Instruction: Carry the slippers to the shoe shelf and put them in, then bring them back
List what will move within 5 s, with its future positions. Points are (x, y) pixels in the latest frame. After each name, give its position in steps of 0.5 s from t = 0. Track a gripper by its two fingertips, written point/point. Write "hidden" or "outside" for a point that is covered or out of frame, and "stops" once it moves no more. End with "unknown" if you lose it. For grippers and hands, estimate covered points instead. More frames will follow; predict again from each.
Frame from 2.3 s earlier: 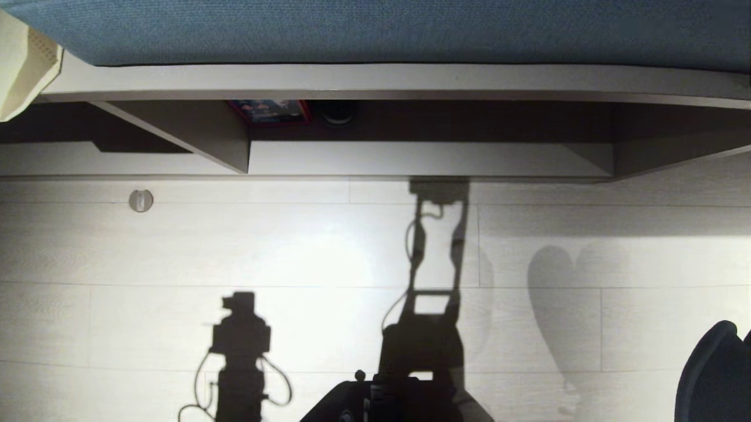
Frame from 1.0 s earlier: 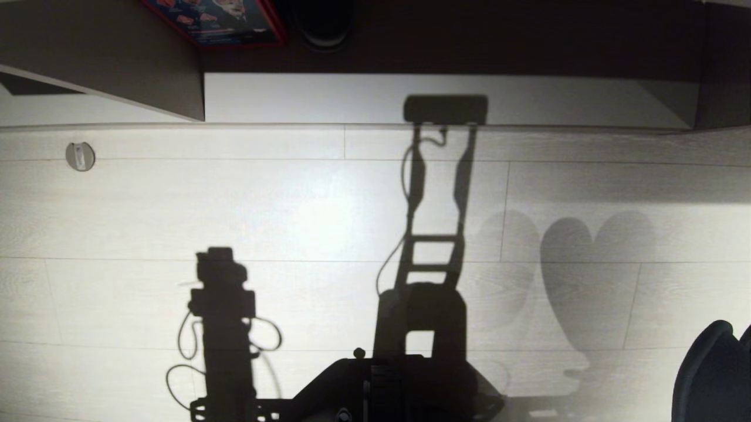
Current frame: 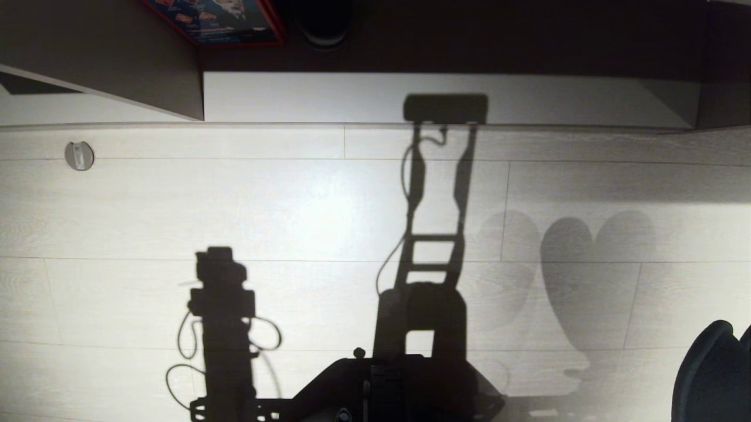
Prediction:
dark blue slipper: (715, 382) (715, 382) (720, 380) (706, 341) (686, 291) (657, 227) (632, 178) (615, 133) (592, 102) (567, 94) (563, 90)
dark blue slipper: (746, 338) (746, 338) (748, 338) (744, 306) (735, 267) (719, 224) (698, 182) (682, 138) (658, 106) (628, 96) (624, 91)
robot's right gripper: outside outside outside outside (720, 298)/(723, 298) (688, 229)/(690, 228) (666, 178)/(668, 178) (652, 144)/(654, 144) (633, 104)/(635, 104) (598, 106)/(600, 105) (596, 99)/(598, 99)

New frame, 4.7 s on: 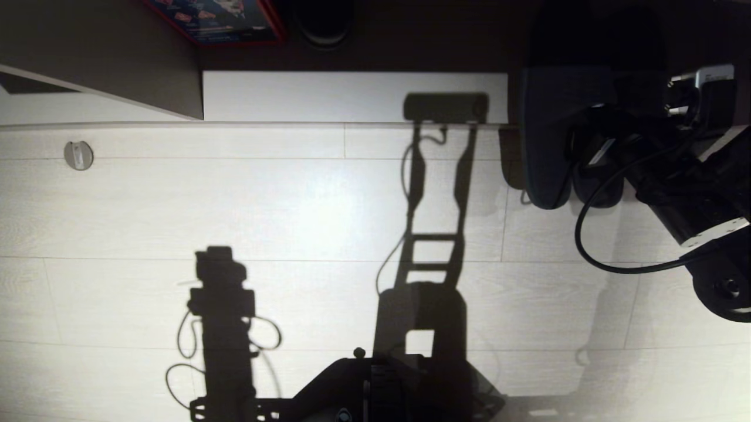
dark blue slipper: (563, 94) (563, 88) (555, 82) (552, 77) (551, 78) (544, 84) stops
dark blue slipper: (623, 95) (624, 89) (616, 82) (613, 77) (613, 78) (617, 83) stops
robot's right gripper: (594, 106)/(595, 105) (597, 93)/(599, 93) (591, 85)/(593, 85) (587, 78)/(589, 78) (584, 79)/(593, 78) (568, 80)/(613, 76) (560, 89)/(620, 81) (568, 94)/(637, 83) (582, 99)/(658, 86) (597, 105)/(679, 89) (619, 128)/(660, 118)

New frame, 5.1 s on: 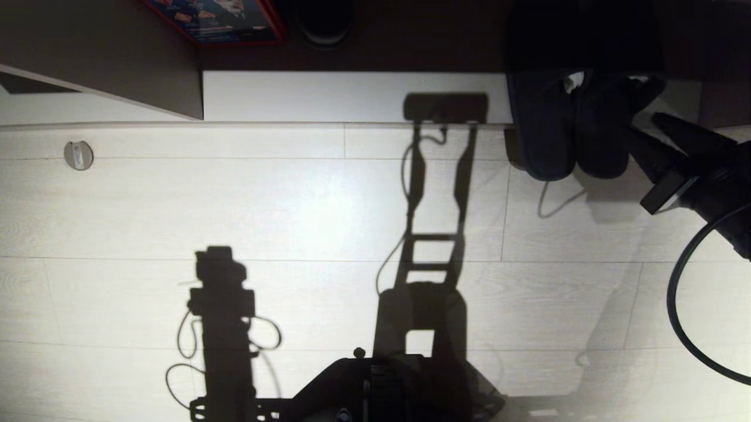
robot's right gripper: (627, 132)/(656, 124) (670, 201)/(673, 200) (703, 299)/(705, 298) outside outside outside outside outside outside (738, 324)/(741, 323) (705, 283)/(707, 283)

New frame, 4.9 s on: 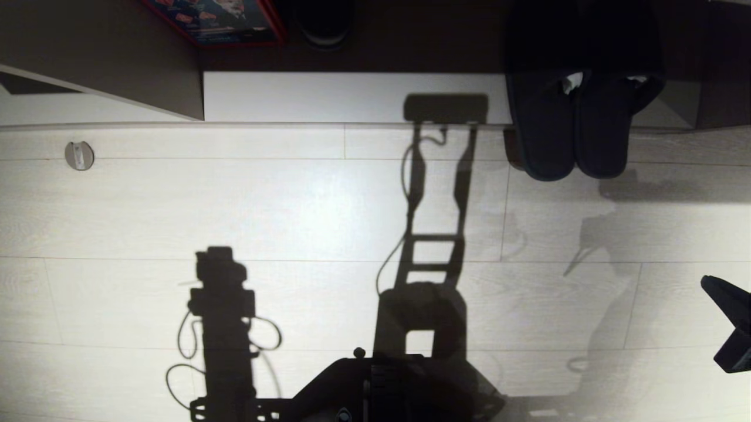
robot's right gripper: (708, 286)/(710, 286) (689, 252)/(692, 251) (654, 239)/(677, 236) (621, 218)/(677, 211) (609, 197)/(676, 189) (594, 176)/(662, 169) (582, 165)/(650, 158) (579, 150)/(646, 143) (577, 137)/(644, 131) (573, 116)/(640, 110) (564, 108)/(631, 103)

